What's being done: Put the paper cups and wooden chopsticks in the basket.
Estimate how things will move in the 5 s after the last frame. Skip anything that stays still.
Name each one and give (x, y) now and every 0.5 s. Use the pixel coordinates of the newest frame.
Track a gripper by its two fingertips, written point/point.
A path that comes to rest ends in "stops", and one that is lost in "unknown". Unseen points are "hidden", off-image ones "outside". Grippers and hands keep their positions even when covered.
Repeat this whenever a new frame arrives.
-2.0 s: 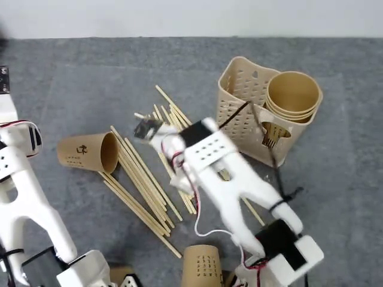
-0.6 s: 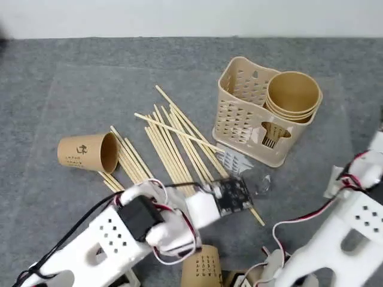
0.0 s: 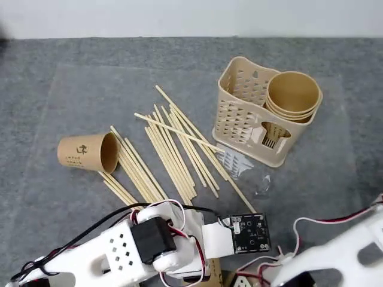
brown paper cup: (202, 275) (202, 275) (201, 274) (201, 270) (205, 253) (209, 226) (205, 164) (227, 107) (276, 88) (295, 93) (306, 88)
left gripper: (194, 251)/(196, 275) (191, 257)/(194, 286) (192, 273)/(195, 286) (193, 277)/(196, 283) (194, 259)/(199, 265) (194, 226)/(200, 231) (186, 154)/(192, 159) (200, 86)/(207, 90) (246, 62)/(254, 65) (271, 71)/(278, 74) (256, 49)/(289, 57)

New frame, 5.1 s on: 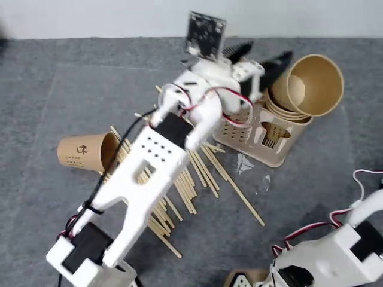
brown paper cup: (308, 86) (308, 86) (308, 86) (308, 86) (308, 86) (308, 86) (308, 86) (308, 86) (303, 88) (295, 94) (292, 97)
brown paper cup: (89, 152) (89, 152) (89, 152) (89, 152) (82, 160) (80, 158) (87, 138) (93, 117) (99, 111) (141, 82) (214, 54)
wooden chopstick: (142, 219) (142, 219) (142, 219) (142, 219) (128, 234) (117, 247) (115, 250) (113, 252) stops
wooden chopstick: (127, 199) (127, 199) (127, 199) (127, 199) (118, 209) (111, 216) stops
wooden chopstick: (133, 200) (133, 200) (133, 200) (133, 200) (125, 209) (119, 216) stops
left gripper: (252, 43)/(292, 53) (153, 25)/(194, 28) (112, 99)/(143, 99) (90, 145)/(112, 144) (86, 144)/(98, 143) (83, 136)/(90, 134) (87, 118)/(94, 117) (90, 100)/(99, 99) (94, 87)/(103, 86) (127, 53)/(137, 54) (189, 24)/(197, 25)
right gripper: outside outside outside outside outside outside outside (359, 108)/(380, 114) (318, 88)/(339, 91) (329, 83)/(350, 87) outside

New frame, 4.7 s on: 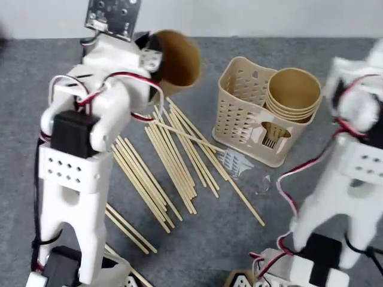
brown paper cup: (168, 65) (244, 47) (280, 59) (297, 70) (303, 79) (295, 90) stops
left gripper: (148, 33)/(157, 36) (215, 17)/(224, 19) (258, 30)/(265, 32) (277, 42)/(284, 45) (281, 54)/(287, 57) (241, 77)/(272, 89) (103, 76)/(143, 82) (54, 117)/(90, 116) (27, 167)/(57, 159) (32, 174)/(62, 165) (37, 180)/(66, 171)
right gripper: (347, 84)/(368, 90) outside outside outside outside outside (371, 123)/(382, 129) (285, 123)/(302, 121) (177, 123)/(200, 111) (177, 132)/(200, 119) (177, 141)/(199, 128)

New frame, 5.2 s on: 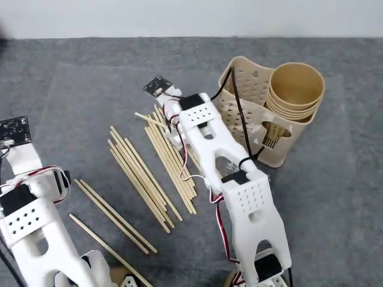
wooden chopstick: (180, 133) (174, 142) (169, 147) (171, 121) (170, 103) (172, 143) (170, 153) (168, 155) (165, 157) (164, 156) (159, 162)
wooden chopstick: (186, 120) (187, 123) (189, 126) (180, 116) (174, 108) (191, 120) (195, 121) stops
wooden chopstick: (199, 142) (193, 151) (192, 155) (193, 157) (193, 157) (193, 157) (193, 157) (193, 157) (193, 157) (190, 154) (190, 154)
wooden chopstick: (194, 150) (191, 157) (192, 163) (193, 165) (193, 165) (193, 165) (193, 165) (193, 165) (193, 165) (191, 162) (191, 162)
wooden chopstick: (225, 184) hidden hidden (217, 199) (217, 199) (217, 199) (216, 200) (216, 200) (215, 201) (212, 202) (212, 202)
right gripper: (177, 145)/(199, 131) (175, 144)/(189, 135) (175, 148)/(189, 135) (172, 122)/(183, 115) (171, 105)/(179, 100) (171, 144)/(187, 135) (169, 158)/(188, 146) (166, 164)/(187, 151) (163, 170)/(186, 156) (165, 172)/(186, 157) (164, 170)/(180, 160)

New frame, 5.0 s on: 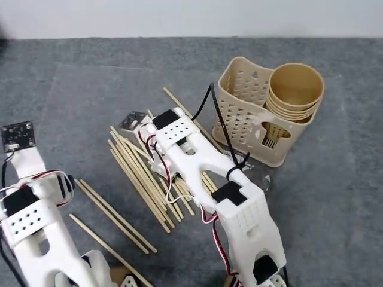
wooden chopstick: (159, 162) (149, 181) (147, 185) stops
wooden chopstick: (190, 154) (194, 158) (194, 158) (194, 158) (194, 155) (193, 127) (190, 69) (227, 51) (244, 59) (237, 87) (239, 87)
wooden chopstick: (191, 162) (193, 164) (193, 164) (193, 164) (197, 163) (203, 163) stops
wooden chopstick: (165, 174) (176, 209) stops
left gripper: (43, 186)/(72, 177) (43, 186)/(73, 178) (43, 186)/(73, 178) (43, 186)/(73, 178) (44, 186)/(73, 178) (44, 187)/(74, 179) (44, 187)/(74, 179) (44, 187)/(74, 179) (44, 187)/(74, 179) (45, 188)/(75, 180) (52, 191)/(81, 184)
right gripper: (164, 170)/(180, 160) (161, 168)/(181, 156) (168, 161)/(188, 149) (179, 155)/(196, 144) (181, 151)/(193, 143) (183, 123)/(189, 119) (187, 69)/(193, 66) (224, 31)/(232, 29) (246, 13)/(259, 9) (245, 24)/(267, 19) (249, 42)/(274, 37)

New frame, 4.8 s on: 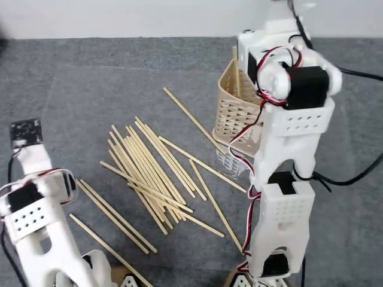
wooden chopstick: (113, 252) (113, 252) (113, 252) (113, 252) (113, 252) (113, 252) (98, 266) (99, 262) stops
wooden chopstick: (111, 216) (111, 216) (111, 216) (111, 216) (111, 216) (111, 216) (104, 225) (106, 218) stops
wooden chopstick: (119, 216) (119, 216) (119, 216) (119, 216) (119, 216) (119, 216) (107, 224) (111, 216) (107, 217) stops
left gripper: (46, 189)/(75, 182) (60, 193)/(89, 188) (75, 200)/(104, 194) (80, 203)/(108, 195) (83, 204)/(111, 195) (84, 200)/(109, 188) (86, 194)/(93, 191) (89, 186)/(98, 182) (68, 158)/(78, 155) (73, 160)/(87, 154) (98, 173)/(120, 160)
right gripper: (245, 32)/(269, 27) (255, 58)/(282, 53) (260, 103)/(287, 100) (259, 119)/(286, 116) (257, 127)/(285, 123) (261, 126)/(289, 123) (263, 126)/(291, 123) (263, 126)/(291, 123) (262, 130)/(290, 127) (261, 138)/(289, 133) (261, 138)/(289, 133)

